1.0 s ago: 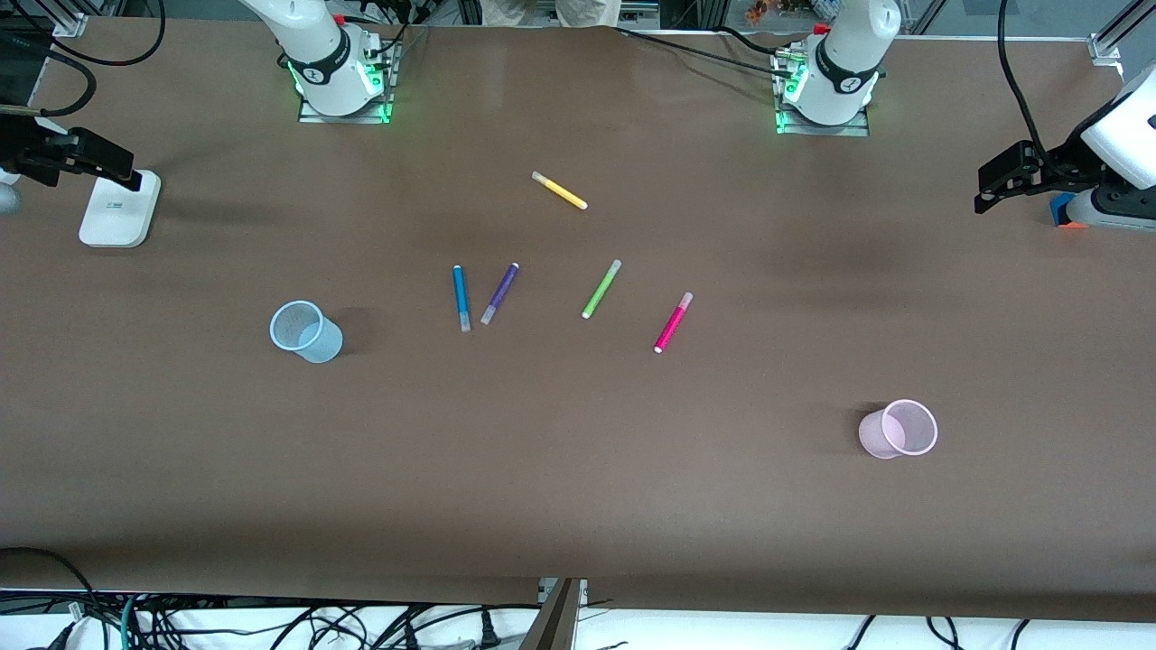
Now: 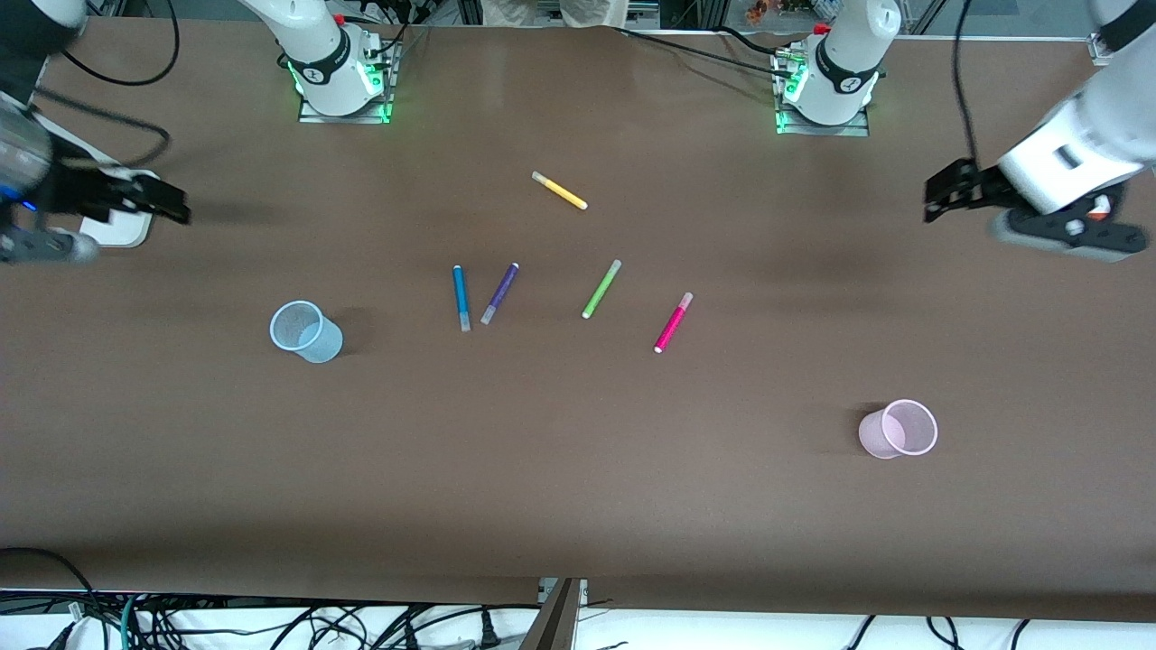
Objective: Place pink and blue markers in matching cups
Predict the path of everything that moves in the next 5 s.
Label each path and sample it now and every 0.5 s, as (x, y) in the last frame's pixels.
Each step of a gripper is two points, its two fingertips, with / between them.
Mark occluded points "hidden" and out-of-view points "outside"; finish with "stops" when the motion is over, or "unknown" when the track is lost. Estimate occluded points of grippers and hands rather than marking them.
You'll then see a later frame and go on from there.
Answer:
blue marker: (461, 298) (461, 298) (461, 298) (461, 298) (461, 298) (461, 298) (461, 298) (455, 296) hidden hidden (285, 332)
pink marker: (672, 323) (672, 323) (672, 323) (672, 323) (672, 323) (674, 323) (711, 315) (793, 313) (900, 342) (947, 379) (975, 416)
robot's left gripper: (930, 216)/(1001, 230) (816, 275)/(875, 293) (722, 315)/(772, 330) (674, 310)/(718, 330) (672, 303)/(710, 325) (673, 301)/(687, 310) (715, 293)/(723, 297) (790, 289)/(799, 294) (927, 320)/(935, 326) (959, 358)/(967, 365) (990, 400)/(999, 407)
robot's right gripper: (110, 215)/(182, 216) (248, 293)/(307, 287) (357, 333)/(408, 320) (416, 341)/(462, 327) (423, 338)/(469, 325) (435, 330)/(468, 320) (440, 327)/(470, 318) (453, 325)/(462, 323) (431, 349)/(439, 345) (356, 343)/(362, 335) (309, 343)/(311, 333)

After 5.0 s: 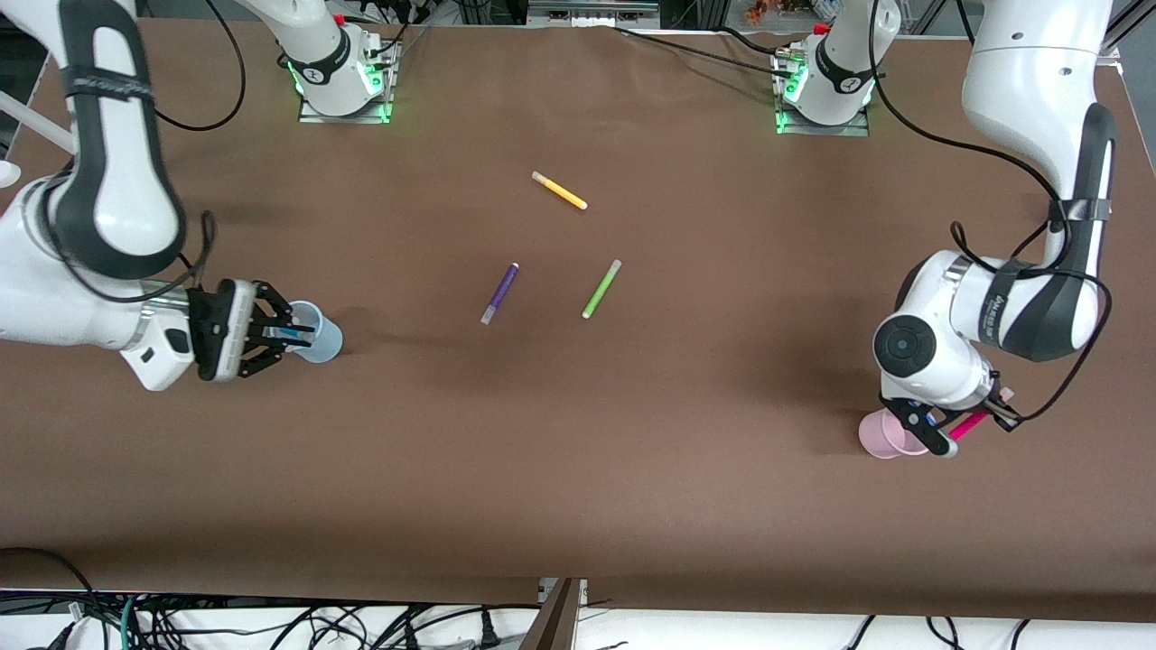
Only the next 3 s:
blue marker: (285, 332) (290, 328) (298, 327) (303, 328) stops
pink marker: (975, 417) (954, 420) (922, 430) (912, 432) stops
robot's left gripper: (990, 400)/(999, 408) (972, 406)/(981, 414) (950, 384)/(966, 399) (899, 349)/(955, 377) (957, 293)/(1028, 304) (995, 226)/(1074, 226) (997, 232)/(1074, 231)
robot's right gripper: (308, 343)/(311, 333) (302, 330)/(302, 320) (310, 322)/(310, 310) (261, 341)/(274, 291) (211, 317)/(253, 289) (188, 244)/(249, 243) (86, 168)/(159, 175)

